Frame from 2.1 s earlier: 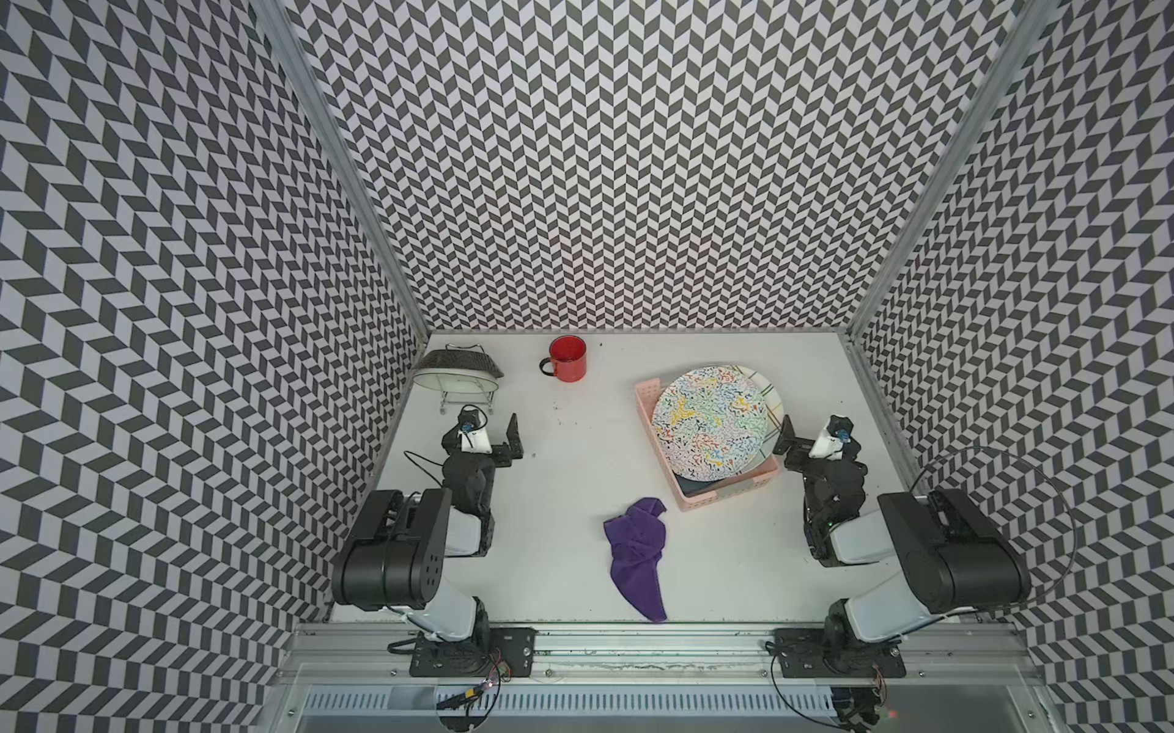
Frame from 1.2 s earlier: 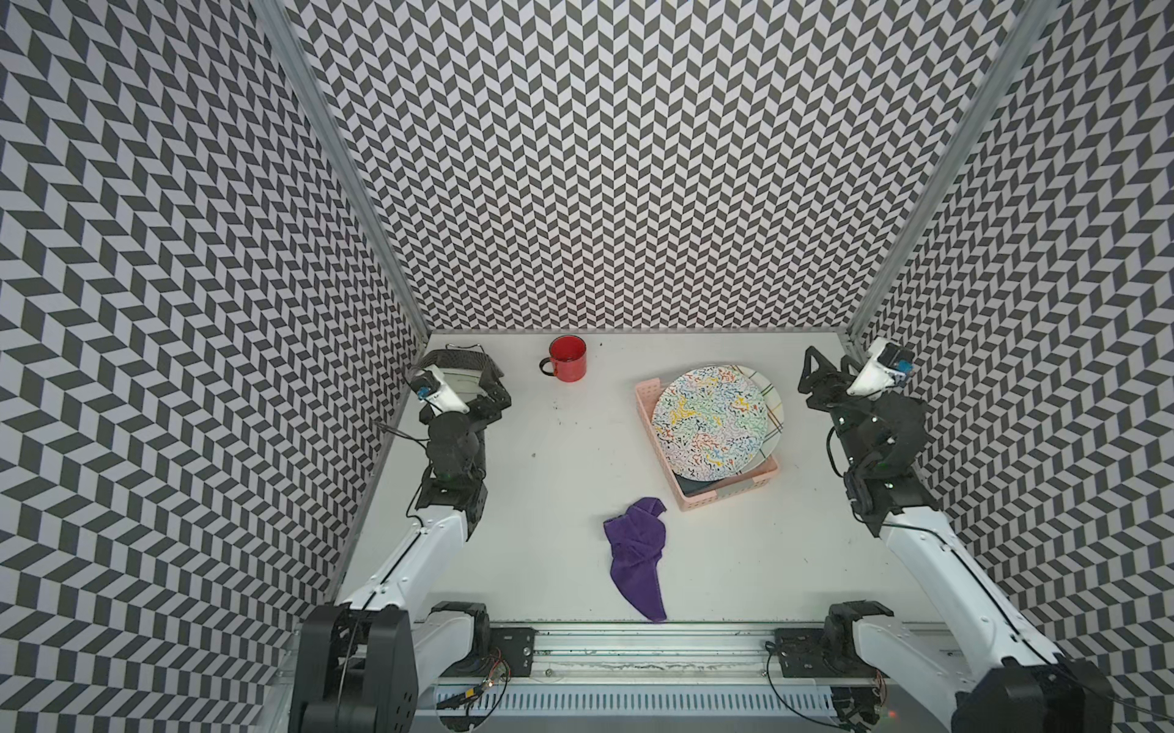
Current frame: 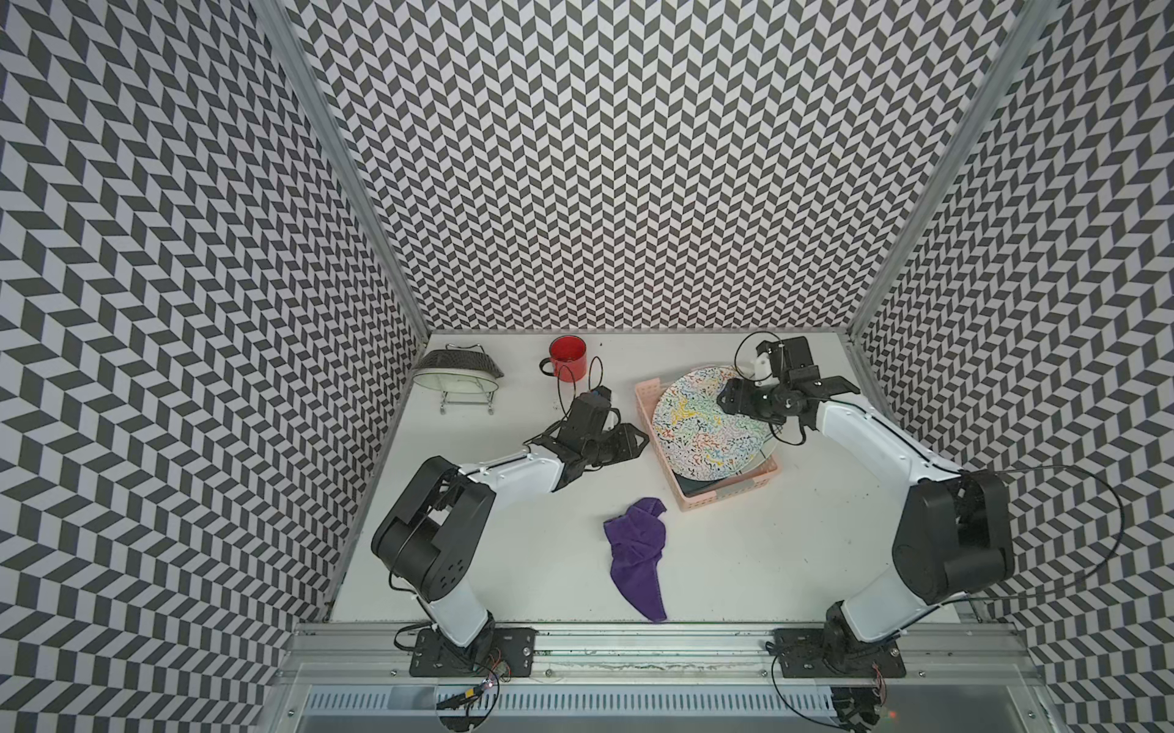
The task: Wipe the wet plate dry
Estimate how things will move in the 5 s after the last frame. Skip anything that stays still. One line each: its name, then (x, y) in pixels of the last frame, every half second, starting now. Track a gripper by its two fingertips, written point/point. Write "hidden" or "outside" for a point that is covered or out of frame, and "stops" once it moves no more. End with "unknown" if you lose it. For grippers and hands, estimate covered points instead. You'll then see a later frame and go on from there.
round multicolored speckled plate: (712, 423) (712, 423) (707, 419) (704, 414) (716, 398) (728, 381) (671, 421) (666, 401) (633, 405) (670, 366) (650, 352)
purple cloth: (637, 553) (637, 553) (637, 553) (637, 553) (637, 556) (638, 559) (587, 374) (646, 409) (604, 352) (657, 394) (663, 366)
robot's left gripper: (633, 444)/(647, 440) (637, 444)/(649, 441) (641, 451)/(653, 448) (632, 447)/(645, 444) (632, 507)/(654, 516) (632, 534)/(634, 535) (580, 377)/(584, 377) (642, 425)/(645, 426) (603, 362)/(605, 362) (638, 402)/(640, 403) (675, 389)/(678, 390)
robot's right gripper: (719, 399)/(750, 407) (745, 387)/(773, 397) (727, 397)/(740, 402) (727, 404)/(730, 406) (759, 366)/(762, 367) (755, 383)/(757, 384) (704, 417)/(705, 418) (689, 401)/(691, 403) (664, 405)/(665, 406) (697, 370)/(698, 372) (676, 357)/(678, 359)

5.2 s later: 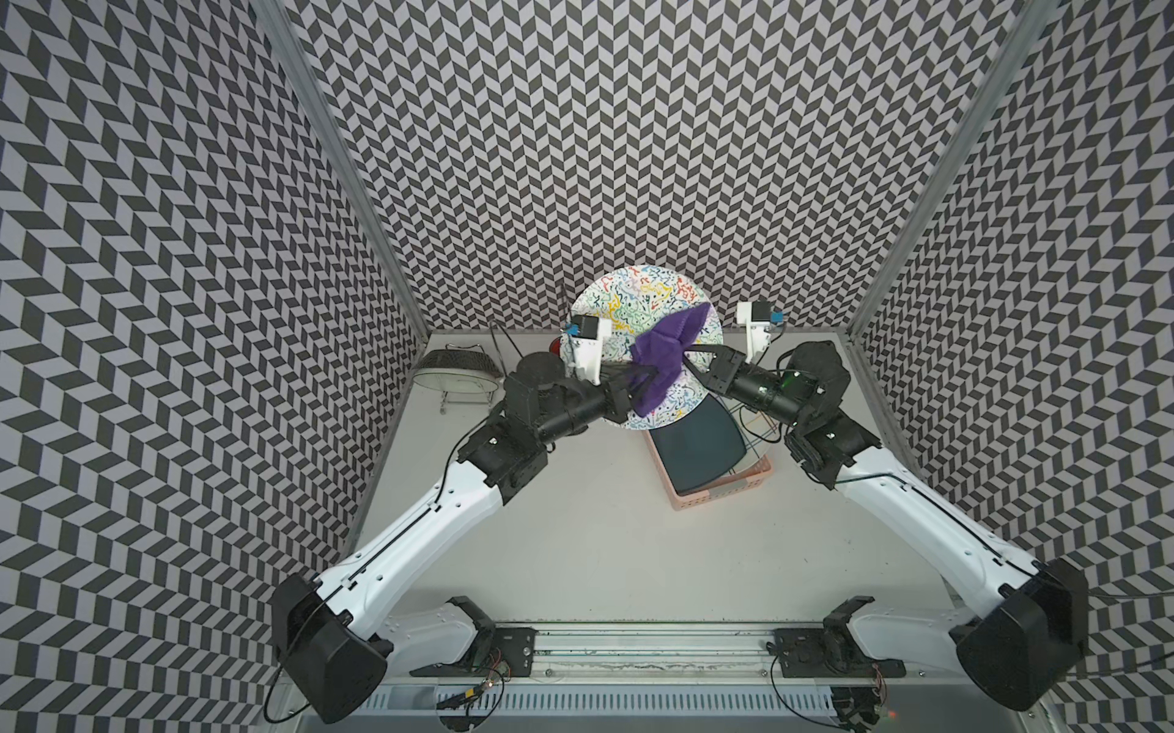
round multicolored speckled plate: (642, 346) (676, 317) (710, 288) (682, 299) (672, 287) (673, 271) (665, 271) (678, 269) (691, 267) (690, 269) (670, 278)
purple cloth: (666, 356) (633, 344) (599, 332) (594, 301) (603, 281) hidden hidden hidden hidden (650, 331) (664, 333)
robot's left gripper: (649, 368)/(651, 369) (662, 348)/(664, 349) (580, 331)/(581, 331) (585, 284)/(583, 283) (656, 301)/(654, 301) (661, 284)/(658, 283) (646, 262)/(642, 262) (658, 308)/(657, 308) (645, 319)/(647, 319) (618, 301)/(621, 302) (666, 291)/(669, 292)
robot's right gripper: (674, 350)/(676, 351) (669, 372)/(670, 373) (737, 315)/(736, 317) (733, 318)/(730, 319) (715, 279)/(711, 279) (696, 301)/(693, 300) (702, 293)/(699, 293) (755, 241)/(752, 242) (753, 268)/(752, 270) (704, 293)/(704, 295) (669, 321)/(670, 321)

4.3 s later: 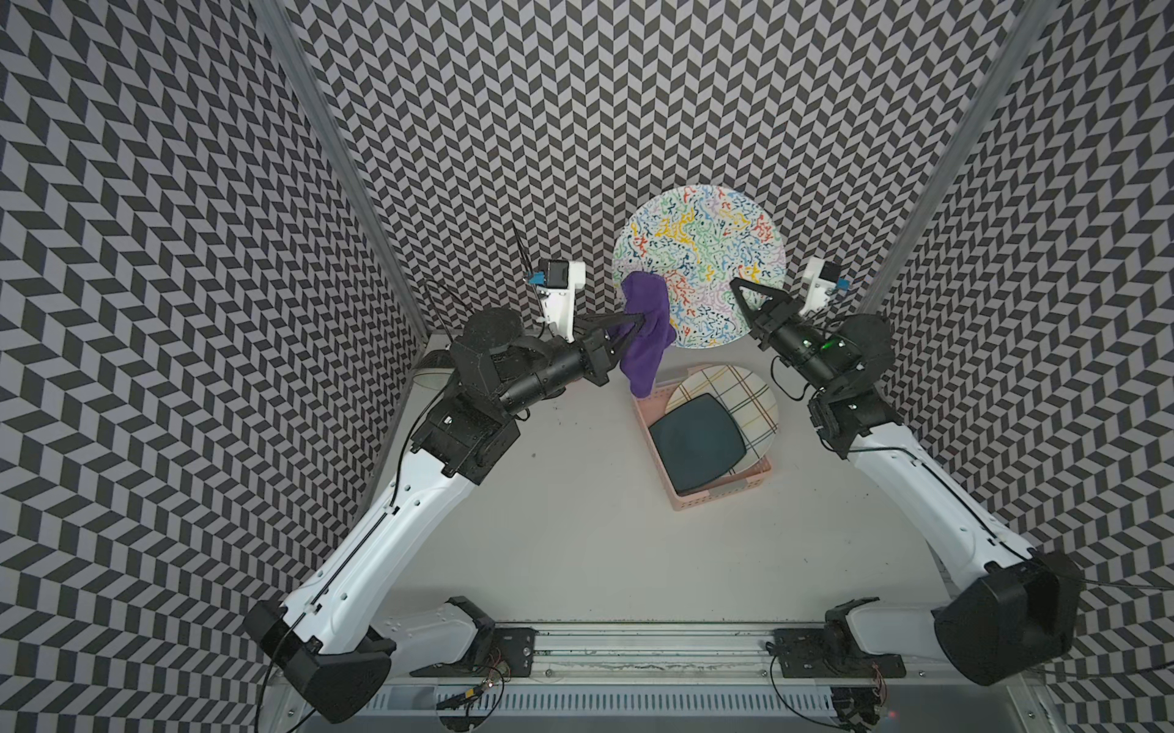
round multicolored speckled plate: (699, 266) (678, 274) (657, 283) (647, 288) (684, 282) (693, 261) (677, 241) (676, 252) (746, 209) (701, 275) (662, 313)
purple cloth: (644, 330) (658, 332) (673, 334) (673, 330) (616, 302) (611, 300) (644, 315) hidden (668, 318) (649, 300) (626, 282)
robot's left gripper: (636, 316)/(639, 317) (590, 270)/(593, 269) (617, 292)/(620, 292) (668, 325)/(671, 326) (559, 274)/(559, 273) (587, 252)/(585, 251) (636, 249)/(634, 248) (681, 244)/(679, 243) (666, 294)/(667, 294) (649, 287)/(651, 287) (688, 271)/(691, 271)
robot's right gripper: (732, 282)/(732, 284) (666, 332)/(667, 332) (706, 300)/(707, 301) (707, 279)/(707, 281) (747, 295)/(745, 297) (706, 307)/(703, 308) (742, 254)/(739, 254) (722, 262)/(719, 262) (797, 233)/(795, 234) (744, 274)/(744, 276) (700, 308)/(701, 309)

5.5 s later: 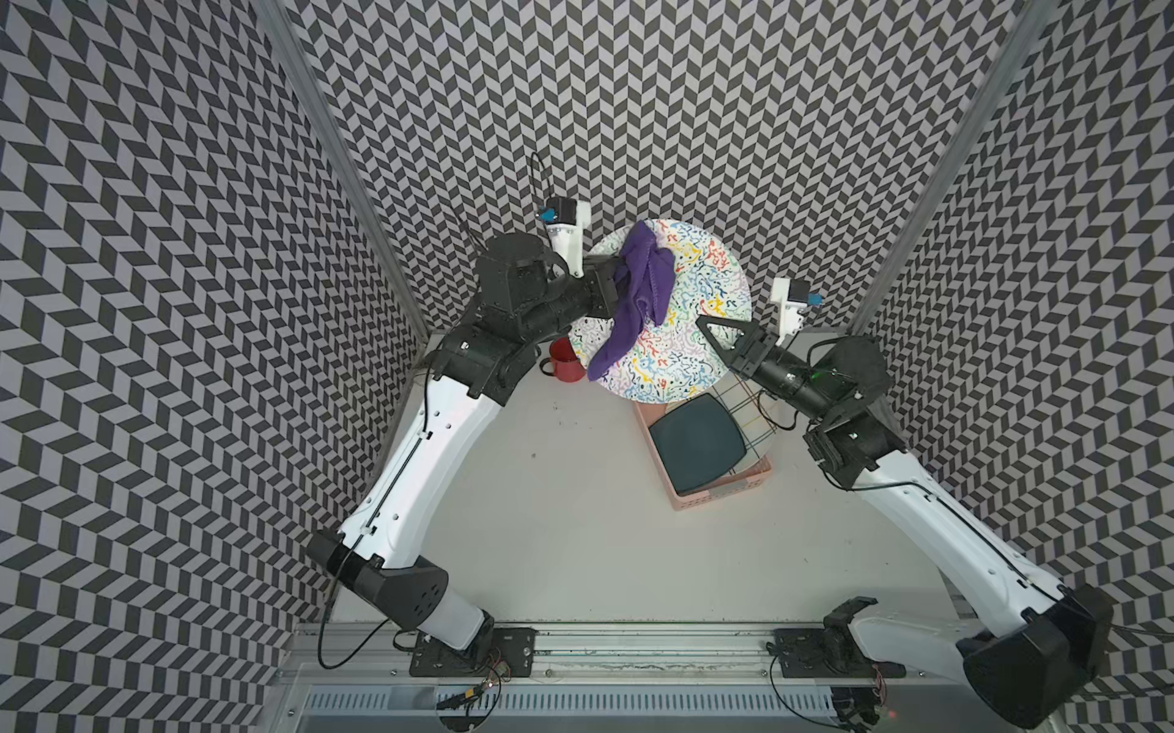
round multicolored speckled plate: (660, 312) (705, 264) (686, 266) (682, 260) (672, 317) (607, 434) (563, 491) stops
purple cloth: (635, 295) (603, 282) (602, 260) hidden (617, 303) (577, 305) (577, 329) (576, 337) (587, 361) (624, 426) (634, 446)
robot's left gripper: (633, 267)/(636, 267) (609, 272)/(610, 272) (605, 242)/(603, 241) (634, 247)/(633, 246) (578, 249)/(579, 249) (574, 294)/(577, 293) (571, 307)/(573, 307) (567, 314)/(570, 314) (578, 339)/(581, 339) (615, 413)/(617, 413) (638, 430)/(640, 430)
robot's right gripper: (698, 320)/(699, 321) (749, 278)/(748, 280) (726, 294)/(723, 294) (727, 270)/(724, 271) (755, 306)/(754, 307) (617, 440)/(619, 441) (586, 469)/(589, 469) (599, 465)/(626, 460) (745, 351)/(769, 360) (743, 400)/(755, 405) (721, 420)/(740, 424)

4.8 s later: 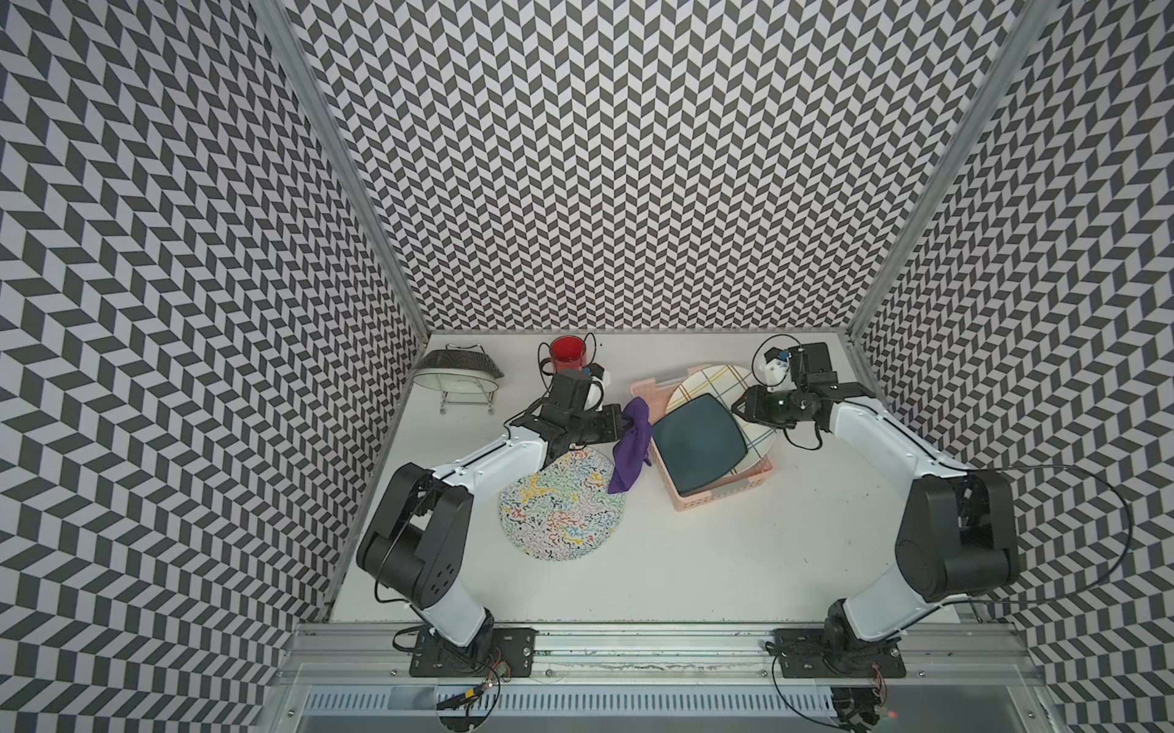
purple cloth: (631, 443) (638, 449) (646, 425) (653, 402) (659, 379) (660, 356) (683, 346) (641, 323) (634, 300) (649, 254) (693, 279)
dark teal square plate: (697, 443) (697, 443) (694, 415) (690, 386) (685, 362) (673, 360) (668, 357) (670, 347) (743, 269) (694, 297) (714, 264)
robot's left gripper: (629, 423)/(631, 422) (644, 431)/(646, 431) (645, 429)/(647, 429) (639, 387)/(641, 386) (687, 378)/(690, 378) (637, 332)/(639, 331) (698, 335)/(701, 336) (682, 321)/(685, 322) (622, 286)/(623, 285) (639, 243)/(637, 242) (692, 261)/(690, 260)
robot's right gripper: (732, 408)/(746, 412) (710, 435)/(723, 438) (704, 439)/(710, 442) (707, 412)/(711, 414) (701, 363)/(702, 368) (691, 357)/(692, 361) (692, 355)/(693, 358) (670, 372)/(671, 374) (761, 285)/(758, 289) (724, 314)/(717, 314) (751, 262)/(743, 262)

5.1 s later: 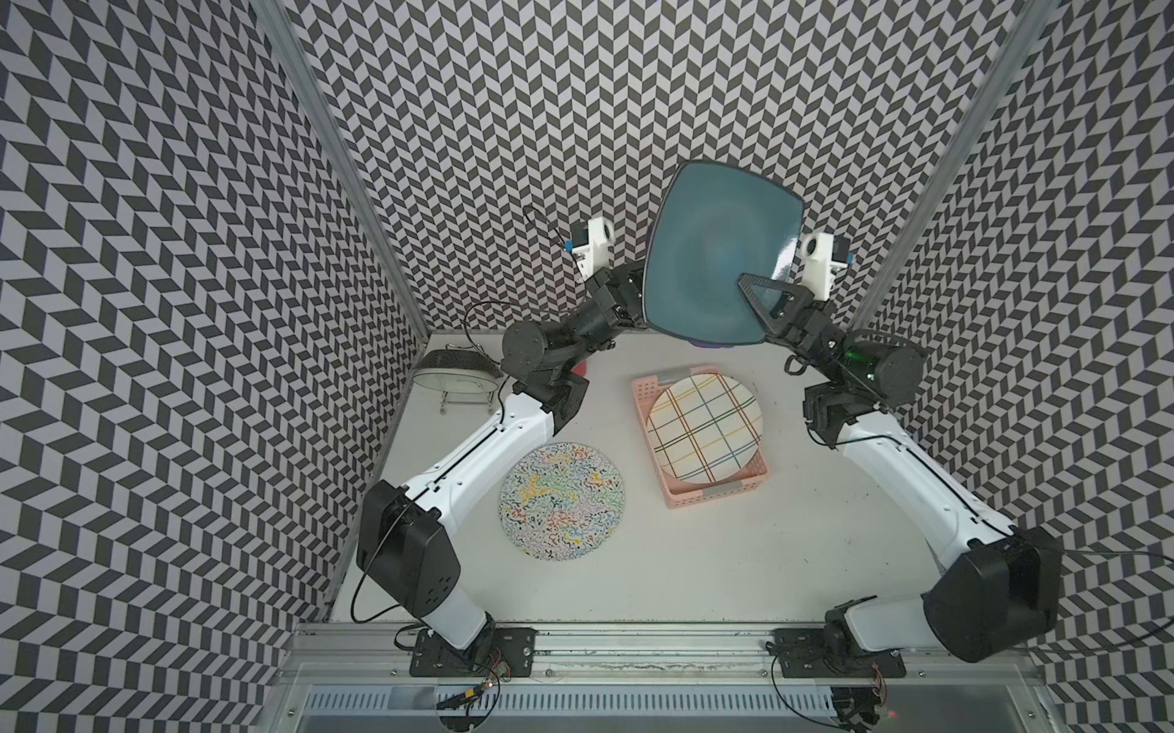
purple cloth: (703, 288) hidden (681, 334) (662, 317) (668, 305) (673, 293) (613, 277) (625, 244) (670, 272) (688, 299) (695, 313)
dark teal square plate: (723, 253) (710, 235) (752, 238) (693, 280) (683, 294) (672, 308) (730, 276) (711, 279) (714, 254) (734, 231) (747, 218)
robot's left gripper: (683, 257)/(681, 256) (698, 263)/(697, 263) (670, 307)/(672, 307) (640, 292)/(643, 291) (709, 288)/(713, 289) (645, 260)/(649, 261) (610, 269)/(613, 268) (624, 227)/(624, 226) (684, 251)/(684, 250) (700, 252)/(699, 251) (662, 295)/(664, 295)
robot's right gripper: (739, 279)/(732, 279) (732, 258)/(725, 257) (764, 263)/(759, 265) (710, 295)/(710, 298) (704, 310)/(704, 312) (682, 329)/(683, 331) (756, 291)/(755, 294) (740, 299)/(734, 300) (740, 264)/(734, 264) (726, 261)/(720, 260) (757, 248)/(755, 249)

